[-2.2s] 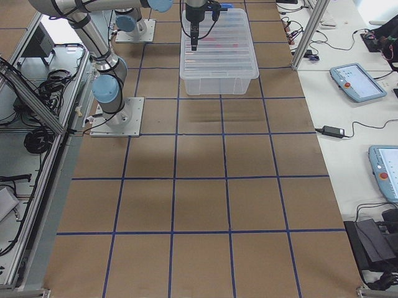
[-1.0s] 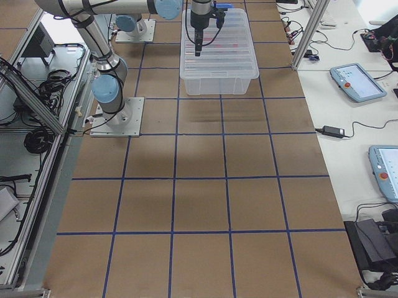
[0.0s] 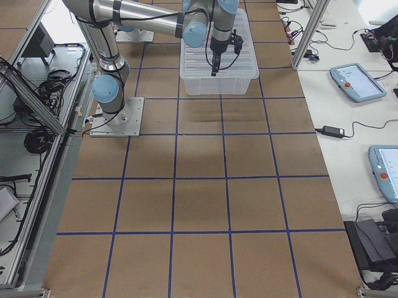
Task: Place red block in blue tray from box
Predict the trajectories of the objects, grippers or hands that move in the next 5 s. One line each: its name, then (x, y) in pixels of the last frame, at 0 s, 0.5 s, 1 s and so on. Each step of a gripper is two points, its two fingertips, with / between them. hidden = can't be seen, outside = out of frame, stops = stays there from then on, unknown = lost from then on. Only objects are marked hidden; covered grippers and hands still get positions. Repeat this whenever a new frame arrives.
clear plastic box lid: (218, 42) (218, 42) (218, 42) (218, 42) (218, 43) (218, 44) (219, 47) (219, 51) (219, 55) (219, 59) (219, 64)
robot's right gripper: (214, 63)/(213, 76) (219, 69)/(218, 82) (221, 73)/(221, 86) (222, 76)/(221, 89) (222, 76)/(221, 90) (222, 77)/(221, 90) (222, 77)/(221, 90) (223, 83)/(223, 97) (223, 91)/(224, 105) (223, 96)/(224, 111) (223, 101)/(225, 116)

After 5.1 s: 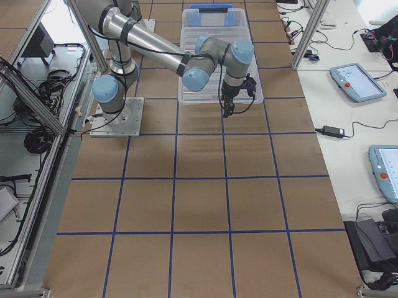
robot's left gripper: outside outside outside/(219, 5) (213, 16)/(214, 25) (213, 25)/(214, 33) (211, 30)/(212, 38) (211, 31)/(211, 39) (210, 33)/(210, 41) (208, 35)/(209, 43) (209, 39)/(209, 43) (212, 35)/(213, 38)
robot's right gripper: (223, 102)/(225, 117) (223, 100)/(225, 115) (222, 95)/(224, 110) (214, 77)/(216, 92) (209, 60)/(209, 74) (207, 63)/(208, 77) stops

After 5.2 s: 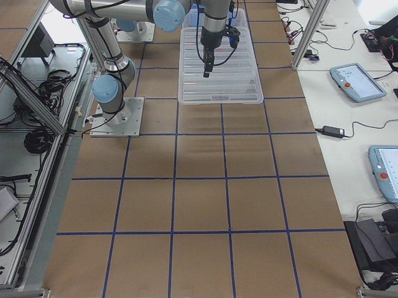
robot's left gripper: (215, 28)/(215, 31) (216, 6)/(217, 9) outside (215, 6)/(215, 8) (212, 11)/(212, 13) outside outside outside outside stops
robot's right gripper: (206, 63)/(206, 77) (205, 64)/(206, 78) (205, 65)/(206, 79) (206, 68)/(206, 82) (207, 76)/(206, 90) (215, 84)/(216, 99) (218, 97)/(220, 112) (216, 107)/(218, 123) (217, 108)/(218, 124) (218, 105)/(219, 121) (218, 101)/(220, 116)

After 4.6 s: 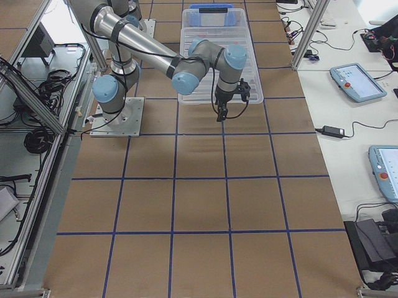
clear plastic box lid: (220, 65) (220, 58) (220, 52) (219, 47) (219, 45) stops
robot's right gripper: (217, 105)/(219, 121) (218, 101)/(220, 116) (217, 94)/(218, 109) (218, 85)/(218, 99) (218, 82)/(217, 96) (217, 80)/(217, 94) (218, 80)/(218, 93) (218, 65)/(218, 79) (209, 44)/(208, 57) (206, 40)/(204, 52) (206, 42)/(204, 54)

